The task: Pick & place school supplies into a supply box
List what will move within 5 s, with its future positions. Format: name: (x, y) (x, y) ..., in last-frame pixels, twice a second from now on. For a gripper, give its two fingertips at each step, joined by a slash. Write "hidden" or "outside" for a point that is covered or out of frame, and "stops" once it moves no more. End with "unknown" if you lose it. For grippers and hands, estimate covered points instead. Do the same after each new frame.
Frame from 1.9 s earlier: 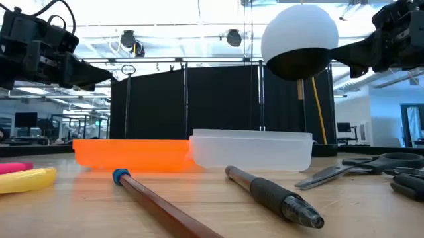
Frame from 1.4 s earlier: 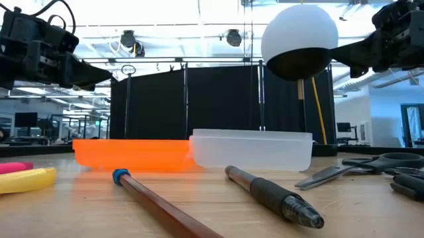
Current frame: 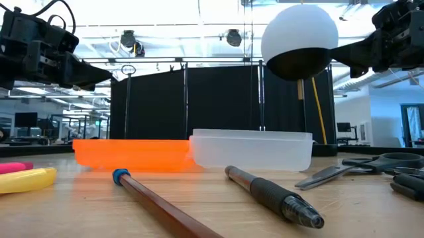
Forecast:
robot's left gripper: (112, 76)/(109, 75) (112, 76)/(109, 75) (112, 76)/(109, 75) (113, 72)/(110, 70) (115, 69)/(113, 65) (103, 81)/(103, 81) (97, 76)/(97, 76) outside outside outside outside

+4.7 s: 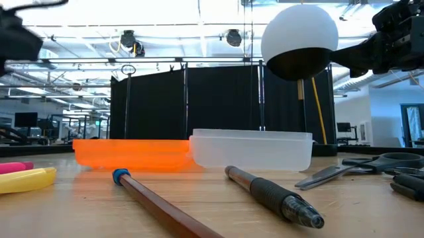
pink pen: hidden hidden hidden hidden (74, 45) (200, 55) (214, 89) (229, 124) hidden hidden hidden
robot's left gripper: outside outside outside outside (141, 42)/(142, 41) (241, 68)/(242, 66) (251, 112)/(253, 111) (242, 123)/(244, 123) (240, 146)/(242, 145) (235, 148)/(246, 145) (232, 148)/(249, 142)
robot's right gripper: (333, 74)/(333, 74) (333, 74)/(333, 74) (333, 75)/(333, 75) (333, 75)/(333, 75) (332, 76)/(332, 76) (332, 78)/(332, 78) (332, 83)/(332, 83) stops

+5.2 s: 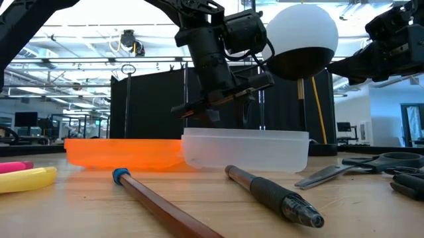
orange supply box with clear lid: (187, 151) (180, 152) (180, 152) (180, 152) (180, 152) (180, 152) (180, 152) (174, 152) (195, 151) (235, 149) (245, 148)
black gel pen with rubber grip: (272, 196) (286, 200) (286, 200) (286, 200) (286, 200) (286, 200) (286, 200) (279, 195) (276, 191) stops
brown pencil with blue eraser: (166, 211) (166, 211) (166, 211) (166, 211) (166, 211) (166, 211) (166, 211) (119, 209) (82, 209) (71, 209) (69, 210)
robot's left gripper: (231, 148)/(248, 143) (226, 136)/(243, 131) (226, 105)/(234, 102) (205, 107)/(206, 107) (184, 128)/(199, 128) (192, 137)/(212, 136) (189, 149)/(206, 150) (196, 149)/(198, 149) (221, 147)/(223, 146) (234, 146)/(235, 145) (228, 145)/(246, 140)
robot's right gripper: (332, 86)/(332, 86) (332, 86)/(332, 86) (331, 84)/(331, 84) (331, 85)/(331, 85) (332, 90)/(332, 90) (332, 91)/(332, 91) (332, 91)/(332, 91) (332, 91)/(332, 91) (332, 91)/(332, 91) (337, 91)/(337, 91) (339, 91)/(339, 91)

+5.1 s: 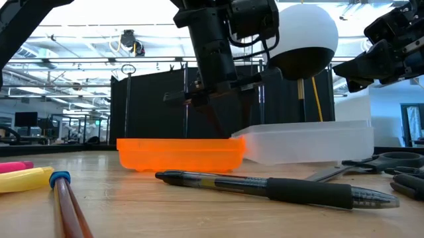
orange supply box with clear lid: (245, 148) (245, 148) (245, 148) (245, 148) (245, 148) (241, 148) (227, 149) (220, 150) (213, 150) (208, 150) (206, 151)
robot's left gripper: (228, 142)/(248, 137) (196, 63)/(210, 59) (192, 56)/(193, 56) (177, 53)/(177, 53) (171, 66)/(171, 66) (169, 72)/(169, 71) (170, 71)/(170, 70) (170, 72)/(169, 71) (186, 29)/(186, 26) outside outside
robot's right gripper: (339, 91)/(339, 91) (338, 89)/(338, 89) (345, 98)/(345, 98) (366, 153)/(366, 153) (333, 147)/(333, 147) (312, 152)/(312, 152) (298, 145)/(298, 145) (292, 138)/(292, 138) (307, 154)/(307, 154) (299, 151)/(299, 151) (289, 163)/(289, 163)

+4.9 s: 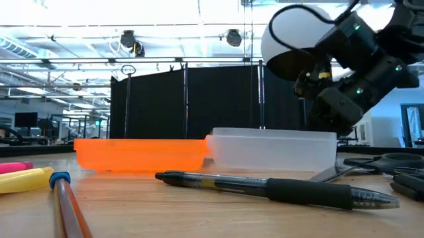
black retractable pen: (408, 173) (408, 173) (408, 173) (408, 173) (408, 173) (408, 173) (408, 173) (403, 175) (397, 177) (400, 159) (373, 101)
robot's left gripper: outside outside outside (162, 51)/(164, 49) (152, 78)/(153, 75) (156, 58)/(157, 55) (157, 48)/(157, 46) (156, 57)/(157, 55) (156, 60)/(156, 58) (155, 66)/(155, 64) (154, 69)/(154, 67)
robot's right gripper: (290, 162)/(290, 162) (289, 162)/(289, 162) (292, 161)/(292, 161) (329, 107)/(329, 107) (354, 85)/(354, 85) (423, 66)/(423, 66) outside outside outside outside outside

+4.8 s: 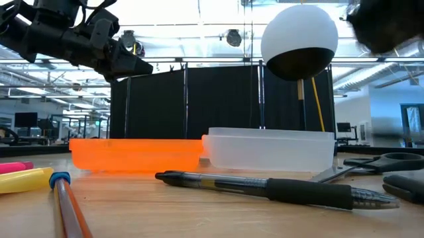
black retractable pen: (403, 137) (328, 48) (255, 84) (265, 118) hidden hidden hidden hidden hidden hidden hidden
robot's left gripper: (154, 69)/(154, 67) (154, 68)/(153, 65) (152, 74)/(152, 72) (152, 76)/(151, 74) (152, 76)/(151, 74) (153, 74)/(152, 72) (152, 75)/(152, 73) (152, 75)/(152, 73) (153, 73)/(152, 71) (156, 58)/(155, 56) (155, 54)/(155, 52)
robot's right gripper: outside (312, 58)/(314, 60) (237, 96)/(239, 98) (257, 138)/(259, 140) (258, 147)/(260, 149) (260, 141)/(262, 141) (260, 165)/(263, 166) (251, 160)/(264, 163) (235, 89)/(242, 93) (263, 66)/(263, 66) (304, 71)/(304, 71)

